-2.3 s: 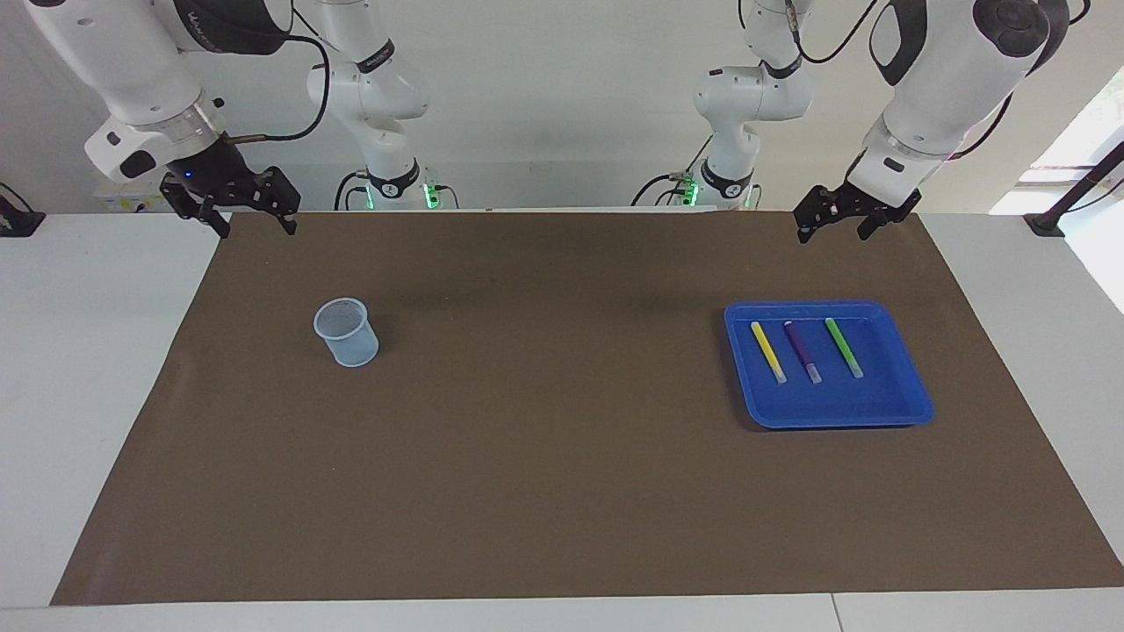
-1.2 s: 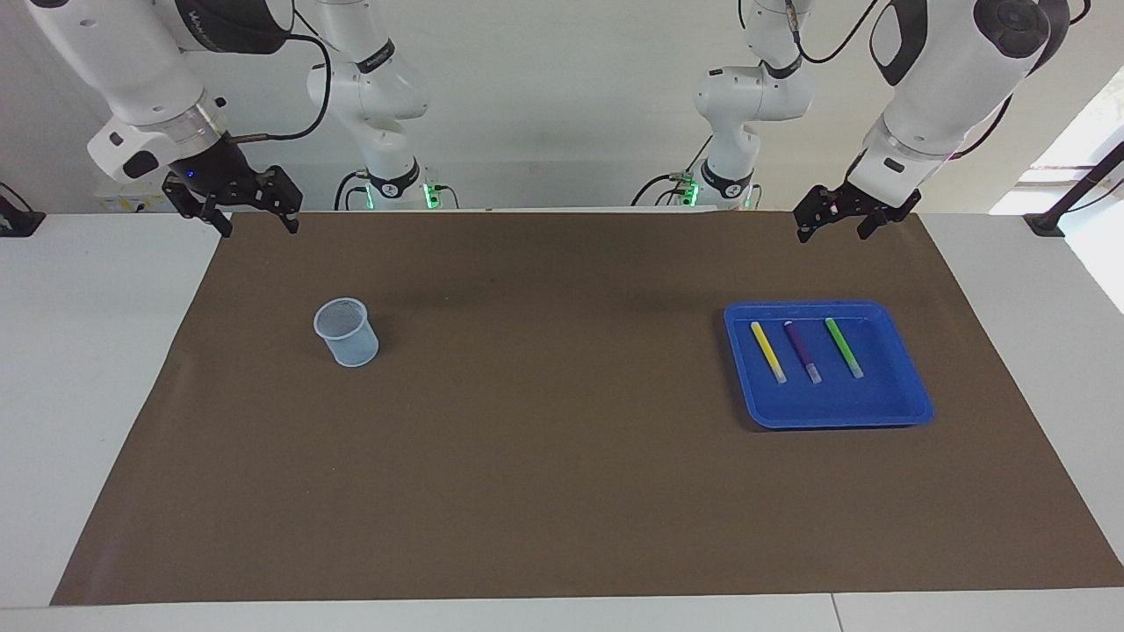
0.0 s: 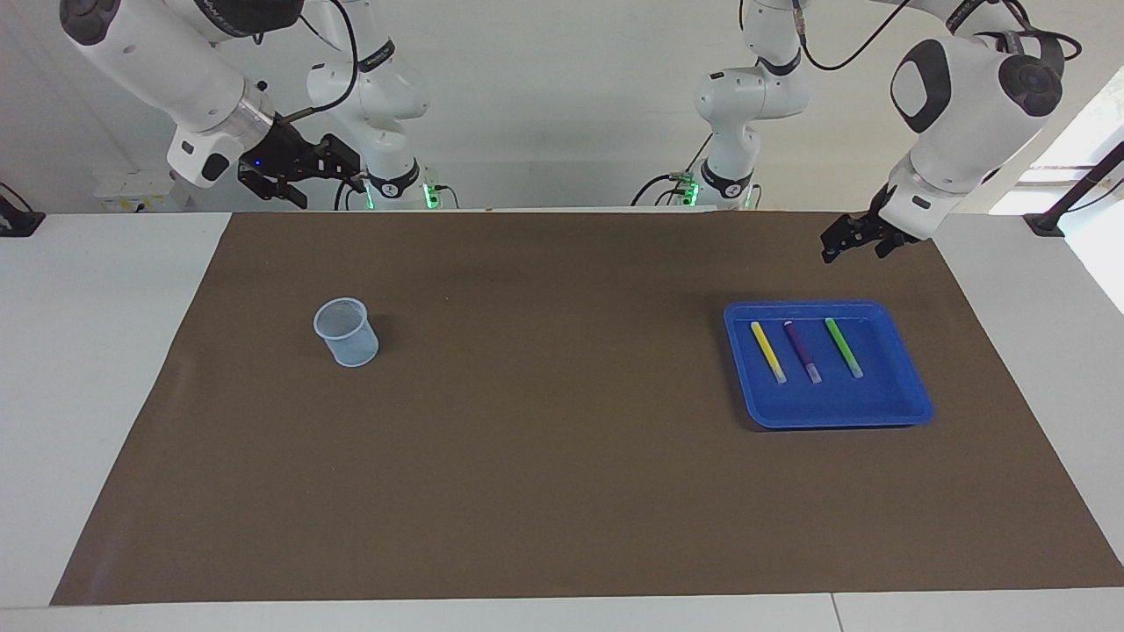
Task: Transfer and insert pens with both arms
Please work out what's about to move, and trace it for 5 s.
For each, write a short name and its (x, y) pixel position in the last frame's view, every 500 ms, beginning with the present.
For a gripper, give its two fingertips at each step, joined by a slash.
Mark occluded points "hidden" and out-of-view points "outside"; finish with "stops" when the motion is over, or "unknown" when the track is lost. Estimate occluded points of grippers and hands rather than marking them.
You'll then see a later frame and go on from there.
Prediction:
green pen: (843, 348) (843, 348) (843, 348) (843, 348) (843, 348) (843, 348) (843, 348) (825, 332) (770, 298) (665, 254) (570, 223)
robot's left gripper: (829, 258)/(879, 253) (839, 318)/(884, 313) (841, 350)/(885, 346) (827, 350)/(869, 349) (826, 356)/(861, 355) (839, 358)/(849, 357) (841, 358)/(849, 357) (845, 347)/(853, 346) (780, 312)/(785, 307) (668, 254)/(670, 247) (576, 236)/(576, 228)
robot's right gripper: (305, 201)/(358, 187) (365, 212)/(407, 195) (420, 208)/(449, 191) (429, 205)/(459, 190) (433, 205)/(463, 189) (434, 204)/(464, 189) (434, 204)/(465, 189) (435, 204)/(465, 188) (431, 204)/(459, 189) (441, 200)/(468, 186) (470, 202)/(500, 190)

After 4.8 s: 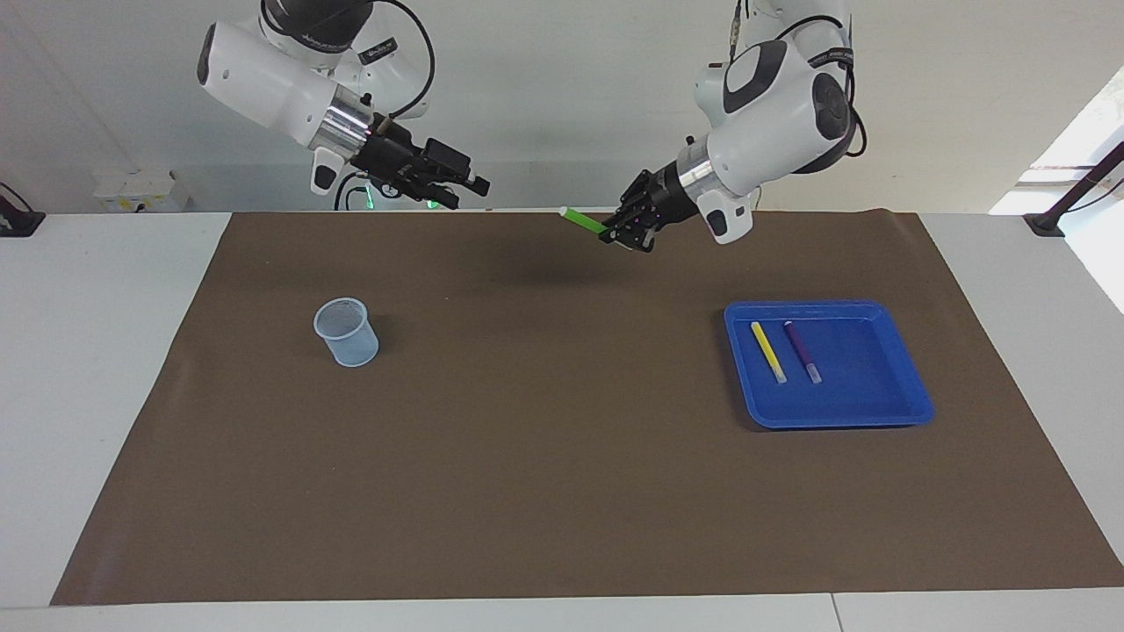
green pen: (595, 228) (555, 221) (547, 219) (545, 214) (543, 213) (543, 211) (532, 208) (451, 220) (363, 250) (331, 287) (337, 318)
robot's left gripper: (605, 240)/(606, 231) (560, 226)/(560, 218) (553, 230)/(552, 222) (551, 225)/(550, 216) (549, 222)/(548, 213) (550, 220)/(548, 212) (557, 229)/(551, 189) (588, 247)/(579, 201) (653, 265)/(654, 222) (730, 284)/(732, 246) (813, 296)/(817, 266)
robot's right gripper: (458, 203)/(487, 190) (485, 200)/(517, 189) (497, 204)/(529, 194) (507, 206)/(533, 198) (514, 207)/(530, 202) (520, 205)/(526, 203) (516, 202)/(523, 200) (435, 211)/(443, 207) (346, 242)/(357, 238) (323, 283)/(334, 280) (316, 307)/(326, 304)

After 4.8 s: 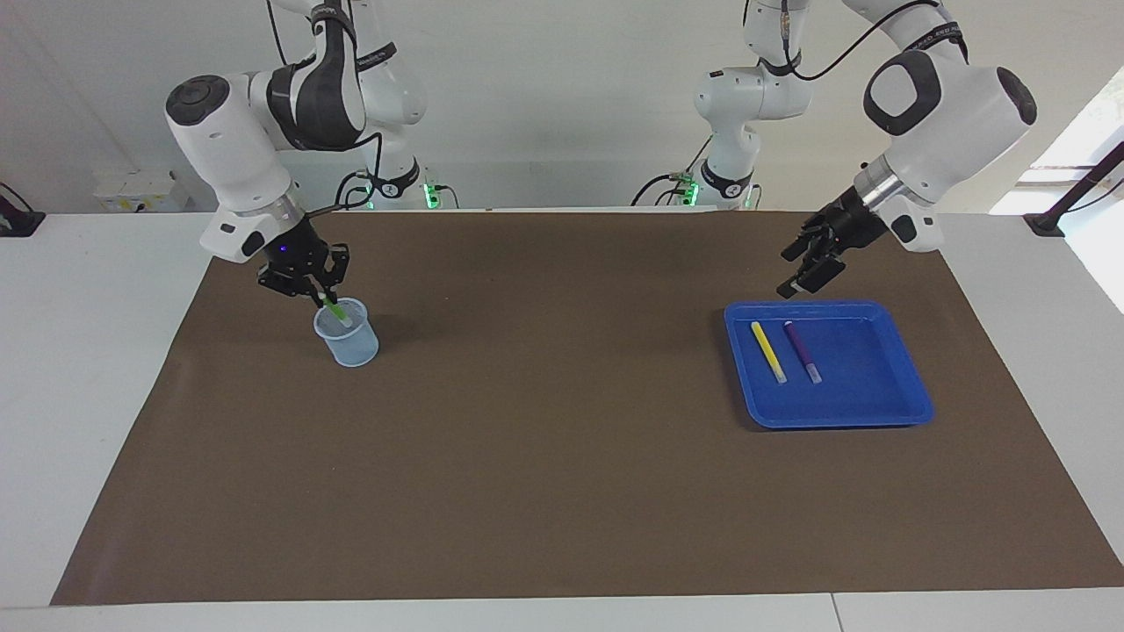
green pen: (337, 312) (339, 326) (349, 341) stops
purple pen: (803, 351) (803, 351) (803, 351) (803, 351) (803, 351) (803, 351) (806, 351) (811, 350) (821, 340) (780, 309) (670, 252)
robot's left gripper: (779, 293)/(782, 259) (847, 299)/(863, 275) (842, 328)/(880, 316) (805, 350)/(851, 346) (795, 356)/(839, 353) (793, 359)/(832, 356) (807, 360)/(815, 359) (807, 359)/(815, 359) (820, 349)/(829, 348) (783, 320)/(789, 317) (668, 249)/(671, 242)
robot's right gripper: (321, 301)/(332, 298) (315, 307)/(326, 304) (291, 259)/(341, 240) (341, 222)/(387, 197) (385, 203)/(420, 188) (423, 201)/(458, 189) (441, 199)/(478, 187) stops

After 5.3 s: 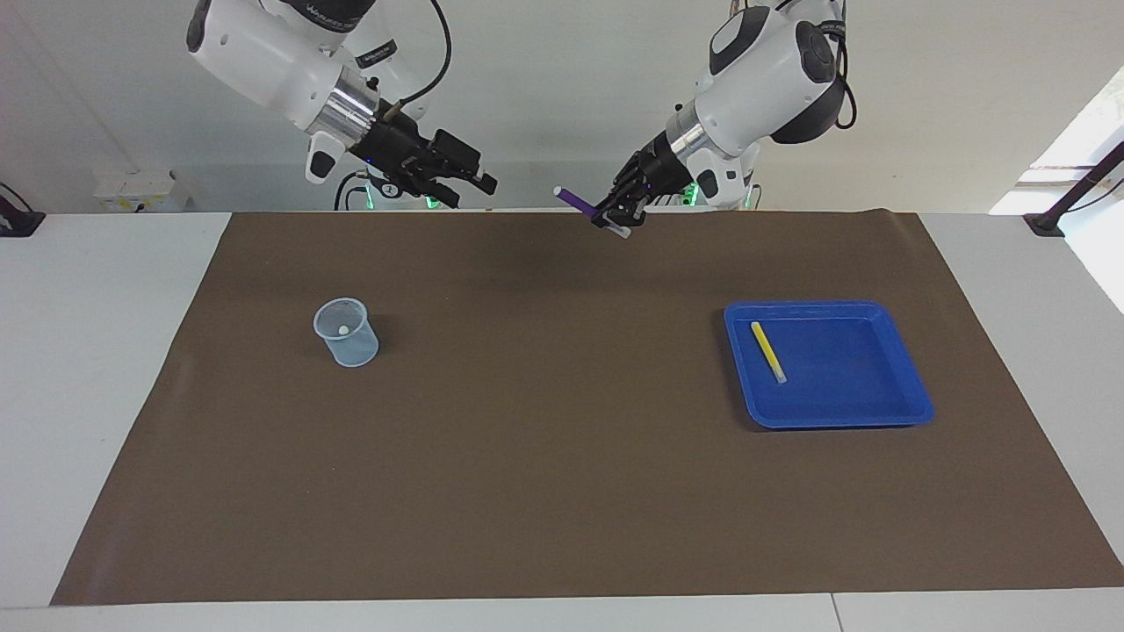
purple pen: (592, 212) (548, 202) (528, 197) (529, 199) (528, 200) (527, 198) (484, 201) (383, 231) (359, 264) (349, 298) (343, 322)
robot's left gripper: (598, 224)/(600, 217) (534, 210)/(534, 202) (532, 207)/(532, 199) (534, 210)/(532, 202) (534, 211)/(532, 202) (532, 210)/(531, 202) (537, 221)/(532, 192) (566, 240)/(554, 195) (626, 263)/(630, 225) (685, 279)/(705, 253) (750, 300)/(790, 288)
robot's right gripper: (458, 202)/(494, 189) (490, 195)/(528, 183) (493, 197)/(532, 183) (504, 195)/(528, 187) (505, 194)/(523, 188) (512, 190)/(520, 188) (486, 192)/(494, 189) (364, 225)/(375, 221) (341, 280)/(352, 275) (328, 294)/(338, 288) (316, 299)/(346, 283)

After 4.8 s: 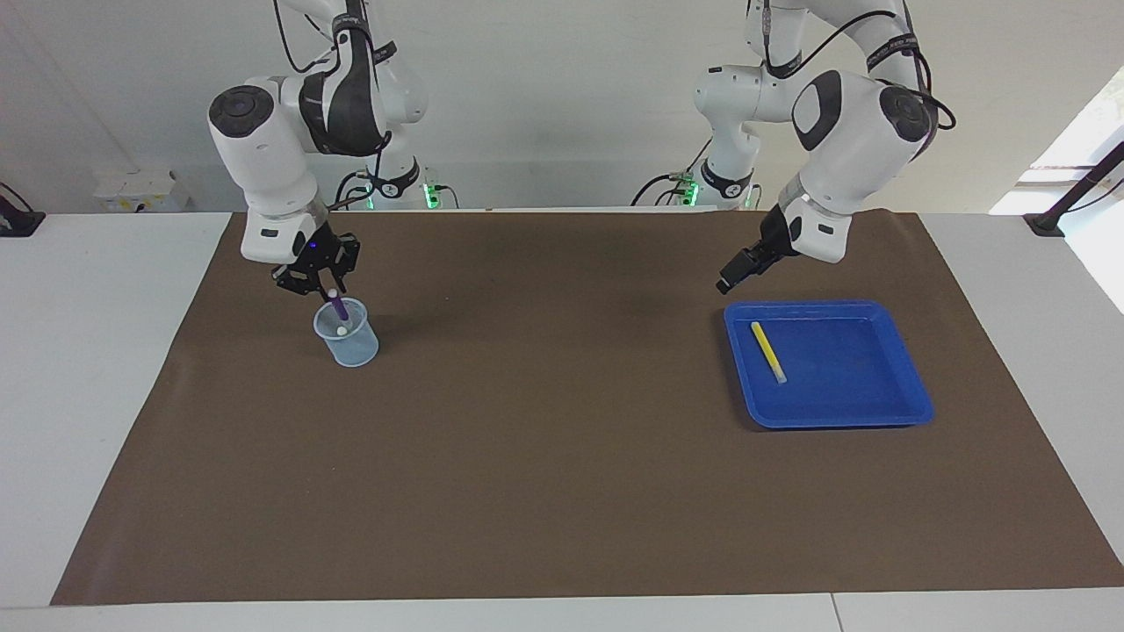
purple pen: (342, 318) (345, 329) (347, 341) stops
yellow pen: (769, 353) (769, 353) (769, 353) (769, 353) (770, 352) (771, 351) (776, 344) (772, 316) (700, 271) (627, 226) (585, 200)
robot's left gripper: (724, 291)/(756, 272) (777, 318)/(821, 309) (763, 348)/(807, 341) (757, 360)/(799, 353) (758, 364)/(790, 359) (770, 364)/(778, 363) (774, 358)/(782, 357) (772, 329)/(779, 327) (718, 270)/(722, 265) (638, 224)/(639, 217) (591, 213)/(591, 204)
robot's right gripper: (325, 296)/(339, 289) (298, 288)/(348, 263) (347, 209)/(399, 181) (392, 193)/(435, 174) (451, 185)/(487, 177) (490, 185)/(526, 181) (501, 186)/(537, 182) (507, 186)/(543, 181) (513, 183)/(550, 178) (536, 188)/(571, 184) (548, 182)/(585, 177)

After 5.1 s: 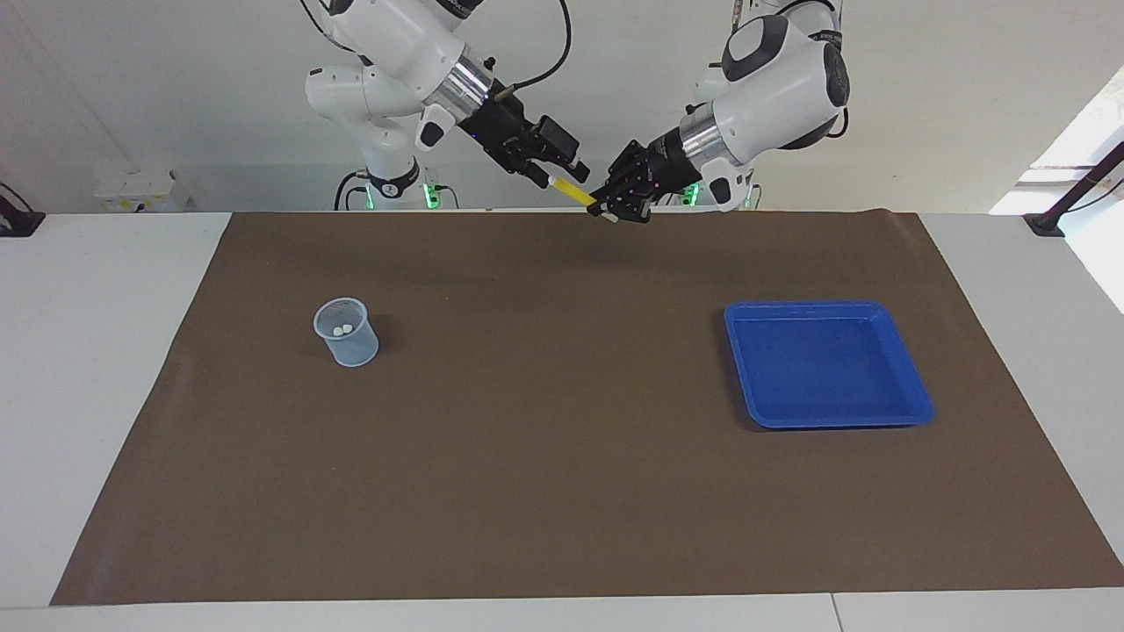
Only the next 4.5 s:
yellow pen: (583, 198) (581, 197) (581, 195) (534, 197) (444, 210) (346, 249) (326, 290) (334, 312) (343, 333) (346, 341)
robot's left gripper: (591, 212)/(591, 203) (589, 208)/(589, 199) (589, 207)/(589, 199) (592, 220)/(590, 185) (599, 228)/(595, 180) (604, 233)/(597, 186) (631, 254)/(629, 214) (703, 258)/(724, 229) (780, 230)/(831, 217) (820, 190)/(880, 190)
robot's right gripper: (548, 183)/(584, 177) (560, 186)/(580, 183) (563, 188)/(571, 187) (550, 184)/(558, 183) (425, 209)/(435, 206) (339, 244)/(350, 240) (318, 292)/(328, 288) (321, 301)/(338, 294) (279, 285)/(335, 264) (252, 205)/(319, 190)

